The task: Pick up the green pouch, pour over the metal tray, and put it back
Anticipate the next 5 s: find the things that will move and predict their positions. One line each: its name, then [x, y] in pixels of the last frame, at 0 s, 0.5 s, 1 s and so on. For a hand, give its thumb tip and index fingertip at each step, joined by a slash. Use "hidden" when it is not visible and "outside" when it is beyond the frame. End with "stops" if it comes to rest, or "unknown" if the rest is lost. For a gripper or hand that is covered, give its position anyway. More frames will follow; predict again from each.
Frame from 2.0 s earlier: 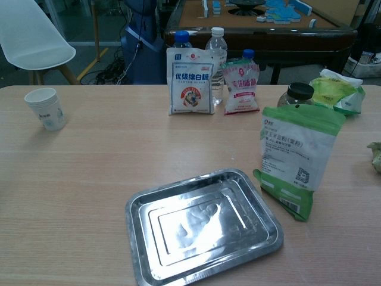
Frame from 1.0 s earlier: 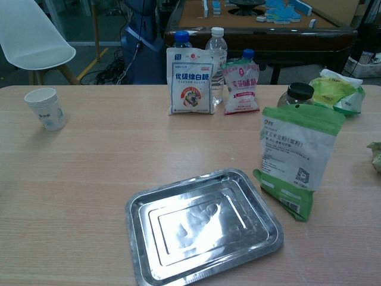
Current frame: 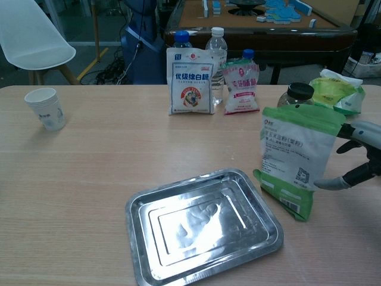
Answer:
green and white pouch: [296, 160] [295, 157] [290, 152] [286, 148] [284, 146] [284, 147] [276, 143] [270, 142] [263, 135] [248, 126] [229, 144]
grey robot hand: [314, 183]/[307, 130] [299, 181]/[297, 135] [291, 178]/[290, 136] [291, 178]/[286, 137] [293, 178]/[285, 140] [293, 186]/[284, 149] [291, 177]/[281, 151] [292, 163]/[284, 151] [289, 151]/[283, 143] [279, 136]/[271, 129] [261, 136]/[251, 135]

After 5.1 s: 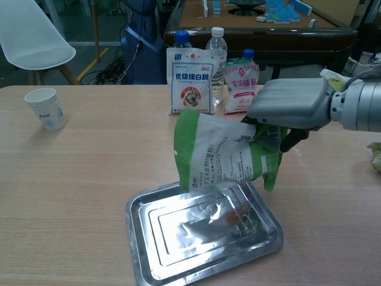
green and white pouch: [225, 150] [221, 166] [227, 169] [229, 182] [218, 147] [225, 155] [244, 141] [264, 140] [266, 148] [271, 158] [271, 166]
grey robot hand: [257, 139]/[246, 138] [252, 141]/[237, 146] [257, 145]/[243, 151] [259, 160]/[244, 166] [250, 132]/[235, 133] [257, 144]/[243, 143] [275, 141]/[264, 136] [293, 149]/[284, 139] [294, 158]/[284, 148] [299, 167]/[287, 155] [297, 176]/[282, 152]

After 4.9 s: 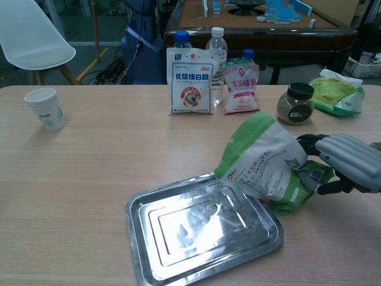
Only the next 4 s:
green and white pouch: [271, 165] [270, 169] [262, 172] [269, 164] [288, 166] [303, 175] stops
grey robot hand: [298, 173]/[282, 152] [294, 190]/[279, 152] [274, 189]/[266, 149] [277, 163]/[276, 147] [298, 173]/[300, 152] [321, 201]/[318, 152] [352, 189]/[339, 116] [380, 164]/[370, 91] outside

